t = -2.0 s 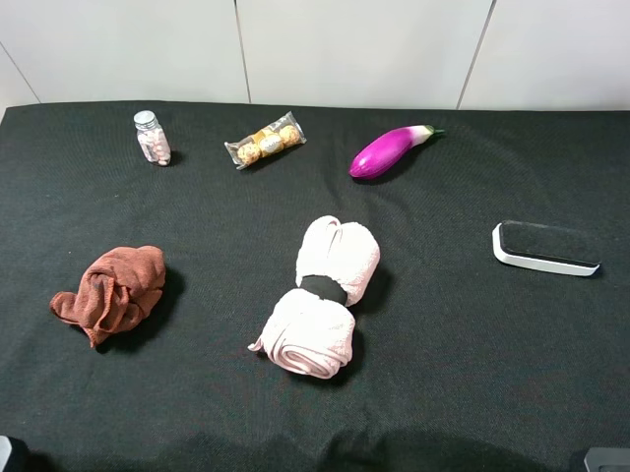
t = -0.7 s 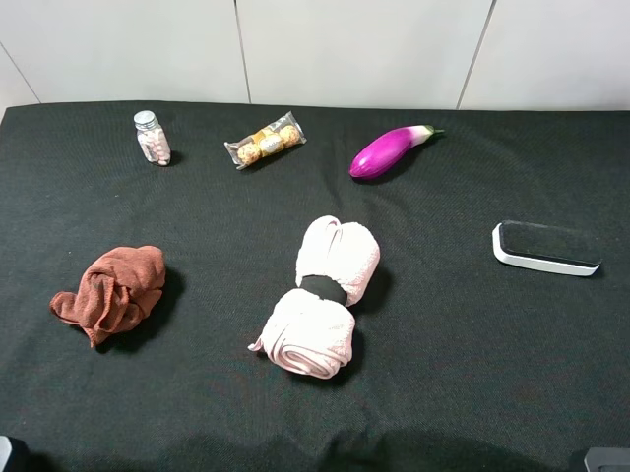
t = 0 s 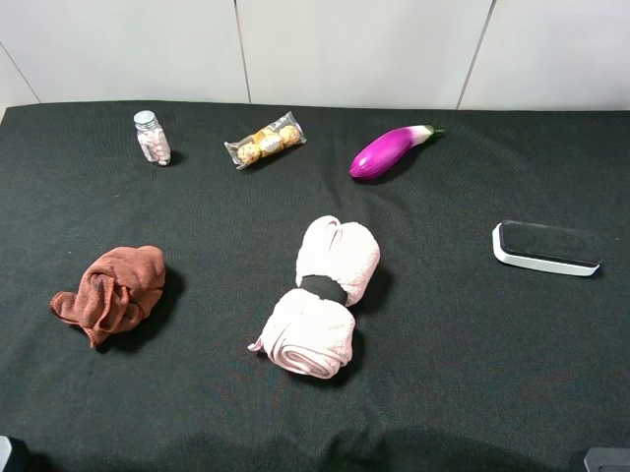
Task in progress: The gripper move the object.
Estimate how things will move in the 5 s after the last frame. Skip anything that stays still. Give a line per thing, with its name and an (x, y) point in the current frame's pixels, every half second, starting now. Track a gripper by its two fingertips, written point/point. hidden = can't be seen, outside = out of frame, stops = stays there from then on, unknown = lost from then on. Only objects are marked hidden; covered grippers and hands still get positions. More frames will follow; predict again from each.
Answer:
black robot gripper: outside outside outside (514, 186)/(598, 202) (446, 191)/(533, 206) (401, 198)/(497, 211) (373, 225)/(468, 238) (346, 247)/(437, 261) (324, 260)/(411, 275) (306, 273)/(392, 287) (295, 284)/(378, 298)

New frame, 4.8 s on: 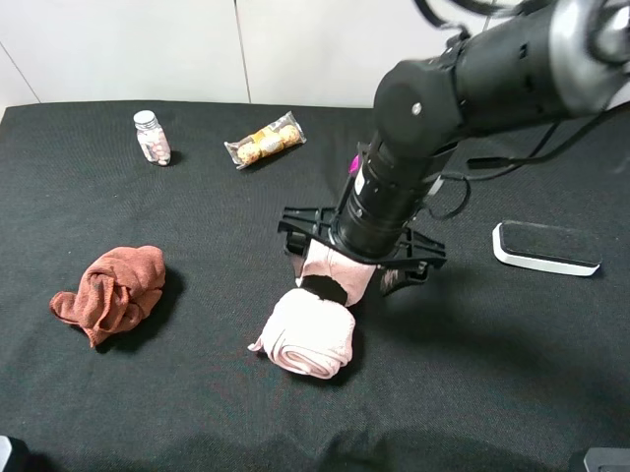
rolled pink towel with black band: (322, 298) (322, 298) (324, 299) (325, 300) (326, 300) (329, 296) (333, 270) (354, 234) (376, 197) (411, 171) (446, 138)
black robot gripper: (297, 279)/(383, 293) (292, 292)/(371, 304) (300, 292)/(358, 305) (307, 293)/(350, 304) (309, 292)/(348, 303) (312, 287)/(352, 298) (314, 262)/(357, 273) (334, 226)/(379, 237) (356, 189)/(403, 200) (391, 164)/(438, 175) (429, 132)/(474, 143)

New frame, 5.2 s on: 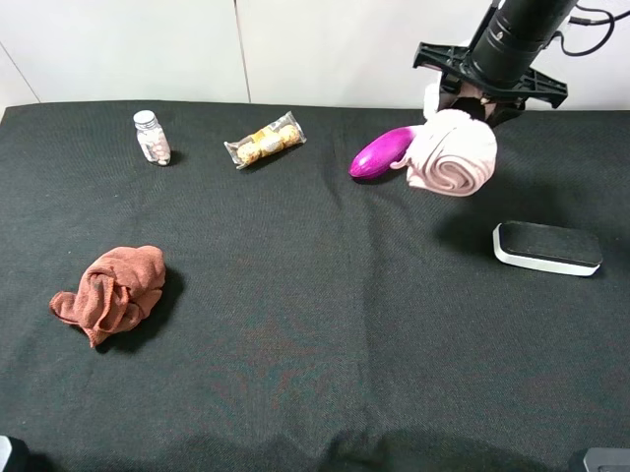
rolled pink towel with black band: (459, 121) (468, 113) (472, 116) (470, 125) (469, 133) (469, 135) stops
black robot gripper: (443, 115)/(487, 126) (452, 109)/(493, 118) (456, 114)/(494, 122) (455, 122)/(492, 131) (454, 129)/(490, 138) (452, 126)/(498, 136) (451, 124)/(506, 135) (449, 121)/(514, 134) (477, 89)/(552, 98) (515, 73)/(605, 82) outside

